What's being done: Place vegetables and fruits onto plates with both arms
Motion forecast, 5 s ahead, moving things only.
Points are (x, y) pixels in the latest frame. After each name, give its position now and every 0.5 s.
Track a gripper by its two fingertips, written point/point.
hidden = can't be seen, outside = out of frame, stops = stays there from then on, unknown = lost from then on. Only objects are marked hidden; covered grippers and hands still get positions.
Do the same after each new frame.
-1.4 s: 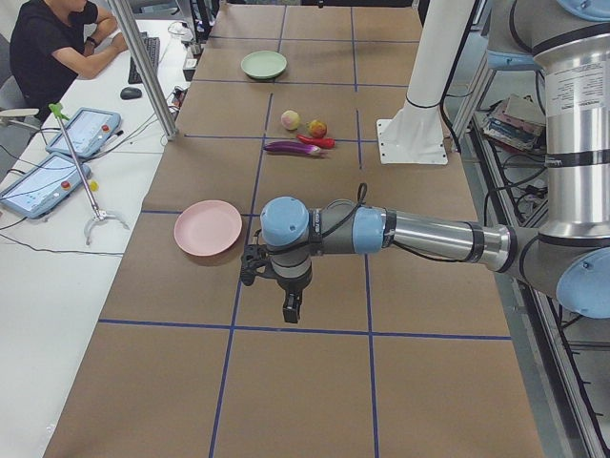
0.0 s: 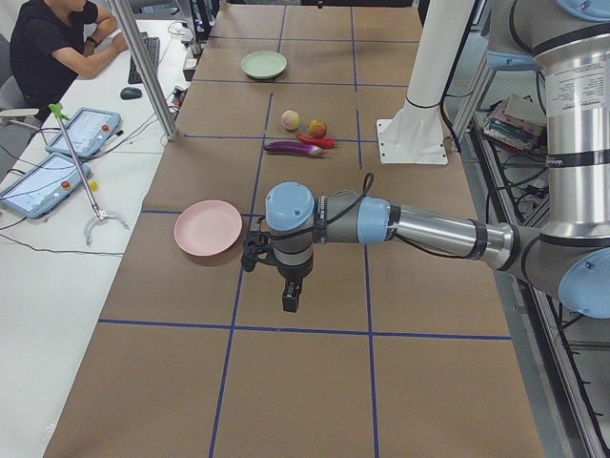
pale peach: (290, 119) (290, 119) (290, 119) (290, 119) (290, 119) (287, 108) (284, 93) (280, 78) (276, 65) (272, 56) (271, 57)
robot's left gripper: (294, 307)/(301, 274) (293, 308)/(300, 274) (294, 307)/(301, 274) (295, 307)/(302, 274) (296, 307)/(303, 274) (296, 307)/(303, 274) (295, 301)/(303, 268) (290, 251)/(299, 221) (284, 194)/(288, 169) (300, 165)/(302, 147) (304, 157)/(305, 141)
robot's right gripper: (322, 14)/(319, 7) (315, 20)/(313, 13) (307, 45)/(308, 38) (299, 89)/(305, 79) (289, 111)/(301, 102) (285, 124)/(299, 115) (286, 127)/(298, 118) (278, 94)/(287, 87) (275, 59)/(280, 49) stops

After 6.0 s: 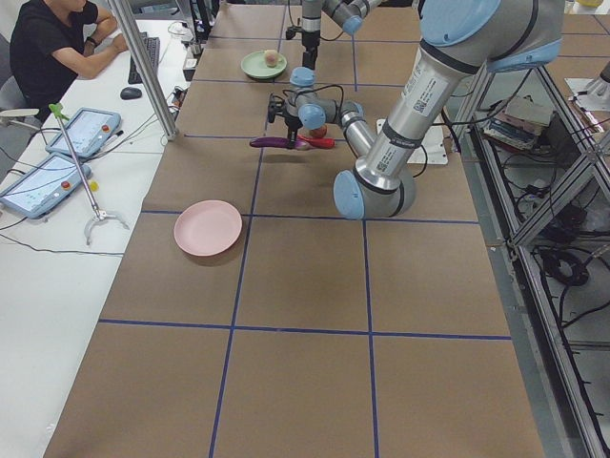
red-yellow pomegranate: (317, 129) (317, 129) (317, 129) (317, 129) (315, 123) (309, 107) (286, 82) (262, 56) (259, 55) stops
purple eggplant: (280, 143) (252, 171) (223, 199) (204, 218) (199, 226) stops
red chili pepper: (316, 142) (316, 142) (316, 142) (316, 142) (316, 142) (316, 142) (316, 142) (316, 142) (307, 140) (298, 139) (288, 137)
robot's left gripper: (288, 150)/(288, 145) (247, 173)/(249, 168) (227, 205)/(230, 199) (215, 233)/(219, 227) (207, 233)/(211, 225) (223, 210)/(231, 192) (280, 167)/(281, 149) (307, 150)/(308, 133) (321, 151)/(322, 135) (326, 150)/(327, 139) (309, 143)/(309, 138)
robot's right gripper: (309, 83)/(315, 76) (316, 111)/(323, 104) (313, 126)/(322, 117) (312, 135)/(321, 126) (311, 136)/(321, 128) (304, 112)/(314, 107) (278, 81)/(288, 75) (258, 62)/(267, 53) (254, 59)/(262, 49) (254, 61)/(263, 50) (272, 55)/(280, 45)

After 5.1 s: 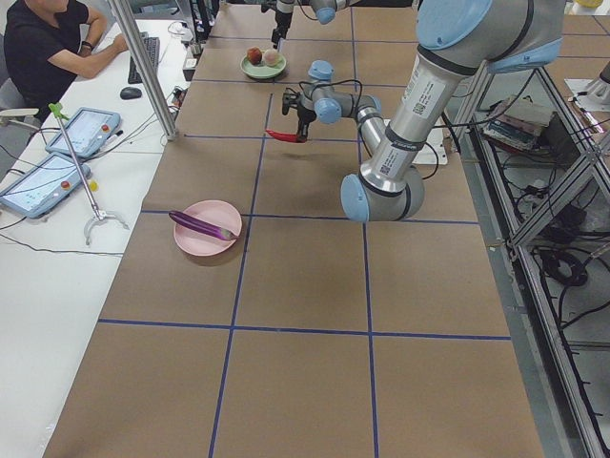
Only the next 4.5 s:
red chili pepper: (286, 136) (256, 174) (225, 212) (218, 222) stops
robot's left gripper: (298, 143)/(298, 138) (245, 181)/(246, 176) (228, 210)/(231, 205) (235, 217)/(240, 197) (274, 243)/(283, 218) (291, 287)/(305, 259) (303, 303)/(311, 270) (319, 309)/(324, 276) (323, 313)/(328, 279) (303, 312)/(308, 279)
robot's right gripper: (278, 52)/(286, 43) (295, 32)/(303, 26) (301, 25)/(310, 20) (304, 14)/(312, 10) (314, 5)/outside (327, 1)/outside (333, 2)/outside (334, 3)/outside stops

